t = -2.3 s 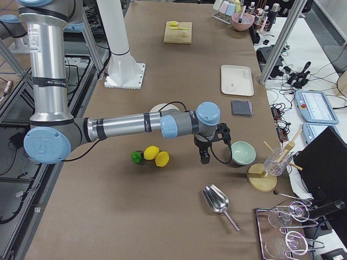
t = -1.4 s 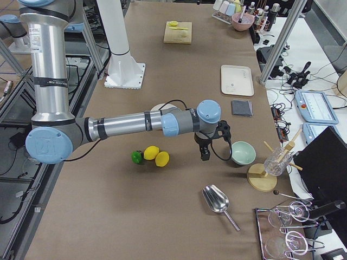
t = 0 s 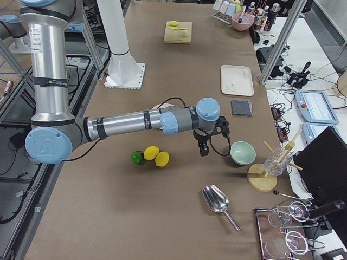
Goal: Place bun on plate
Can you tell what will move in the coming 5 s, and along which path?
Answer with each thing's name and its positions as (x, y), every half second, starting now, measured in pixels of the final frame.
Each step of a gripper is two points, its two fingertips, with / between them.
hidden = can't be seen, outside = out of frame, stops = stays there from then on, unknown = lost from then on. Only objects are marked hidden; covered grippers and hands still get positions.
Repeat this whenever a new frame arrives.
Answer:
round cream plate: (165, 116) (165, 116) (165, 116) (165, 116) (165, 116) (165, 116) (171, 106) (177, 94) (181, 84) (183, 75) (183, 74)
right gripper: (204, 156)/(204, 153) (199, 147)/(198, 145) (192, 139)/(191, 137) (181, 133)/(181, 130) (175, 130)/(175, 127) (173, 131)/(172, 128) (177, 120)/(177, 117) (183, 108)/(182, 105) (186, 97)/(185, 94) (188, 88)/(187, 85) (187, 87)/(186, 84)

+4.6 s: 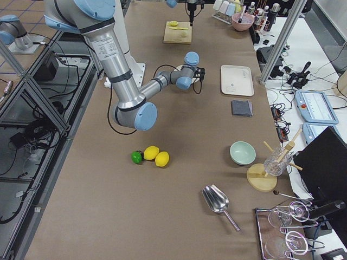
small pale bun: (184, 34) (184, 34) (184, 34) (184, 34) (185, 34) (185, 40) (184, 53) (183, 62) (182, 69) (182, 73) (182, 73)
left gripper: (191, 26)/(191, 24) (189, 29)/(189, 27) (186, 32)/(186, 30) (184, 35)/(184, 33) (185, 35)/(185, 33) (185, 41)/(185, 39) (184, 54)/(184, 52) (183, 63)/(183, 61) (182, 70)/(182, 68) (186, 62)/(186, 60) (198, 35)/(198, 33)
right gripper: (188, 87)/(187, 84) (187, 87)/(186, 84) (185, 87)/(184, 84) (184, 87)/(183, 84) (188, 87)/(187, 84) (192, 94)/(191, 92) (198, 112)/(197, 109) (199, 118)/(199, 116) (199, 120)/(198, 118) (203, 127)/(203, 125) (214, 142)/(214, 139)

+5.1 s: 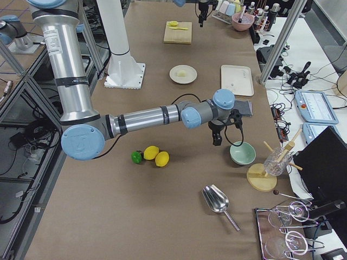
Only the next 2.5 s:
right gripper: (217, 146)/(217, 143) (219, 157)/(218, 154) (220, 165)/(219, 161) stops

